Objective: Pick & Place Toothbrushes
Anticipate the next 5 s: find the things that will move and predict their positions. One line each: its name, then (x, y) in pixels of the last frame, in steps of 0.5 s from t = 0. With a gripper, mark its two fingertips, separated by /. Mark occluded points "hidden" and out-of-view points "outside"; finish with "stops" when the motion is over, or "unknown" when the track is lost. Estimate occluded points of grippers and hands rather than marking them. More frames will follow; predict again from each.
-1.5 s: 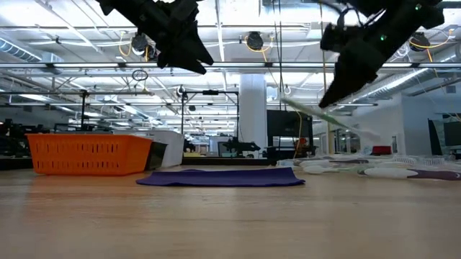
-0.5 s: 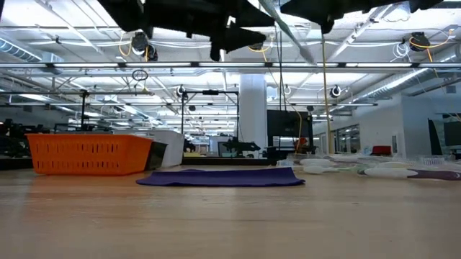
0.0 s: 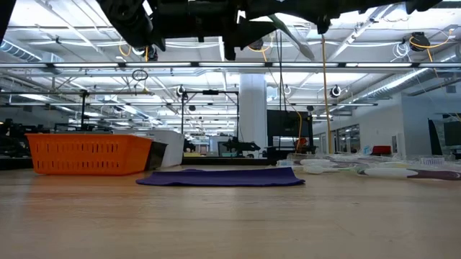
green and white wrapped toothbrush: (279, 24) (277, 26) (274, 28) (218, 39) (166, 65) (159, 91) (152, 117) (148, 132) hidden hidden hidden
robot's left gripper: (280, 25)/(286, 7) (282, 15)/(283, 14) (278, 23)/(278, 22) (222, 35)/(222, 35) (172, 62)/(173, 62) (157, 89)/(157, 89) (153, 119)/(153, 119) (151, 126)/(152, 126) (148, 125)/(157, 126) (178, 108)/(187, 104) (206, 88)/(212, 80)
robot's right gripper: (277, 7)/(277, 7) (273, 8)/(273, 8) (274, 9)/(274, 11) (285, 25)/(285, 31) (290, 41)/(290, 46) (291, 41)/(291, 46) (293, 54)/(293, 59) (295, 59)/(295, 63) (297, 64)/(297, 68) (318, 101)/(318, 103) (358, 136)/(359, 135)

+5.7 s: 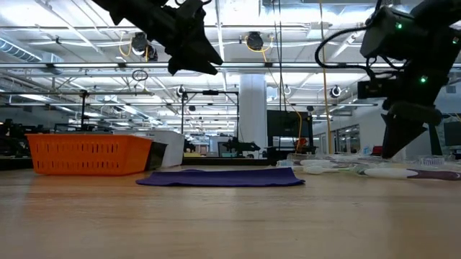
slim grey wrapped toothbrush: (376, 160) (354, 139) (333, 117) (307, 76) (286, 39) (286, 39) (284, 39) (283, 38) (263, 43) (190, 73) (147, 100)
robot's left gripper: (217, 73)/(222, 64) (218, 72)/(223, 63) (221, 67)/(226, 57) (239, 28)/(242, 16) (263, 22)/(268, 8) (277, 28)/(282, 15) (280, 23)/(280, 21) (281, 24)/(281, 24) (262, 33)/(262, 33) (191, 62)/(191, 62) (156, 88)/(156, 88)
robot's right gripper: (389, 157)/(388, 154) (394, 162)/(394, 162) (355, 128)/(355, 128) (293, 53)/(293, 53) (289, 42)/(289, 42) (289, 42)/(289, 42) (290, 42)/(290, 42) (288, 46)/(289, 46) (289, 48)/(291, 52) (291, 52)/(292, 57) (291, 52)/(292, 57)

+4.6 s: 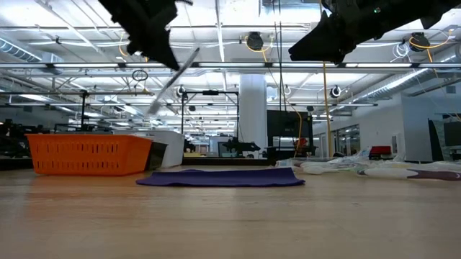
slim grey wrapped toothbrush: (174, 80) (140, 105) (134, 123) (135, 139) hidden hidden hidden hidden hidden hidden hidden
purple and white wrapped toothbrush: (421, 173) (421, 173) (421, 173) (421, 173) (421, 173) (421, 173) (421, 173) (421, 173) (423, 173) (394, 133) (326, 53)
robot's left gripper: (179, 70)/(179, 70) (151, 95)/(151, 95) (138, 115)/(138, 115) (137, 115)/(139, 117) (179, 95)/(183, 94) (204, 68)/(208, 62) (204, 68)/(208, 63) (204, 68)/(208, 63) (204, 68)/(208, 63) (209, 60)/(212, 53) (235, 23)/(237, 13)
robot's right gripper: (291, 52)/(292, 57) (291, 52)/(292, 57) (291, 52)/(292, 57) (291, 52)/(293, 57) (304, 77)/(305, 81) (374, 124)/(371, 129) (433, 139)/(426, 145) (447, 169)/(438, 170) (444, 182)/(443, 181) (391, 139)/(391, 139) (308, 36)/(308, 37)

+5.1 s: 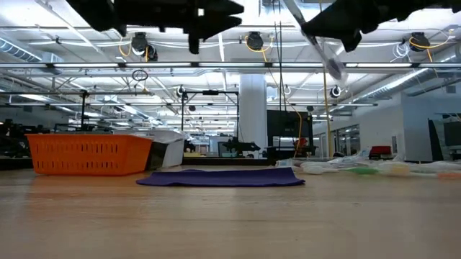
purple and white wrapped toothbrush: (311, 35) (306, 37) (301, 39) (296, 40) (298, 45) (290, 53) (247, 70) (185, 98) (162, 109) (140, 117) (132, 125)
robot's left gripper: (242, 19)/(244, 9) (267, 20)/(269, 8) (278, 8)/outside (284, 7)/outside (289, 9)/(290, 7) (290, 18)/(290, 17) (252, 46)/(252, 45) (202, 79)/(202, 79) (183, 96)/(183, 97) (156, 110)/(157, 110) (149, 120)/(149, 121)
robot's right gripper: (304, 29)/(304, 30) (293, 35)/(293, 35) (291, 38)/(291, 38) (290, 36)/(290, 36) (290, 36)/(290, 36) (291, 37)/(292, 42) (297, 53)/(297, 59) (297, 54)/(298, 59) (298, 57)/(299, 62) stops

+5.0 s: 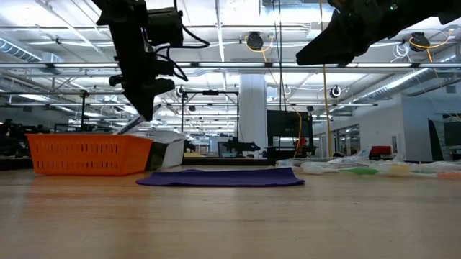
purple and white wrapped toothbrush: (132, 125) (139, 135) hidden hidden hidden hidden hidden hidden hidden hidden hidden
orange and white wrapped toothbrush: (434, 171) (434, 171) (434, 171) (434, 171) (434, 170) (431, 167) (427, 163) (411, 149) (341, 91) (293, 31) (289, 29)
robot's left gripper: (149, 120)/(149, 121) (147, 122)/(152, 124) (157, 119)/(166, 121) (210, 92)/(217, 87) (232, 65)/(236, 56) (232, 64)/(236, 56) (232, 64)/(237, 55) (232, 64)/(237, 55) (238, 54)/(243, 43) (252, 18)/(256, 3) (272, 9)/outside
robot's right gripper: (299, 58)/(299, 63) (299, 59)/(300, 64) (308, 76)/(308, 79) (362, 126)/(359, 128) (439, 152)/(433, 153) outside outside (443, 155)/(443, 155) (331, 92)/(331, 92) (288, 25)/(288, 26) (281, 26)/(281, 27)

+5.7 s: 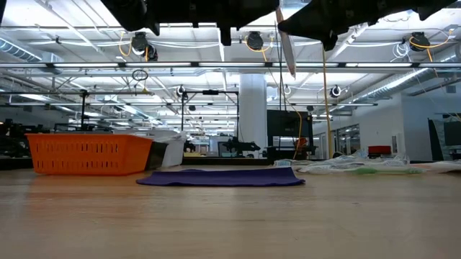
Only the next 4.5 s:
orange and white wrapped toothbrush: (283, 27) (285, 30) (237, 42) (163, 75) (115, 101) (108, 112) (111, 122) (117, 130) (123, 137) (126, 140)
robot's left gripper: (279, 2)/(279, 1) (279, 2)/(279, 2) (242, 23)/(242, 23) (178, 62)/(178, 62) (139, 88)/(139, 88) (126, 104)/(126, 104) (126, 119)/(126, 119) (124, 122)/(127, 123) (138, 119)/(144, 120) (215, 76)/(220, 72)
robot's right gripper: (280, 29)/(280, 30) (281, 33)/(282, 38) (286, 47)/(287, 54) (287, 49)/(288, 55) (288, 55)/(289, 60) (288, 55)/(289, 60) (289, 55)/(289, 60) (289, 55)/(289, 61) (293, 65)/(294, 69) (317, 118)/(321, 117)

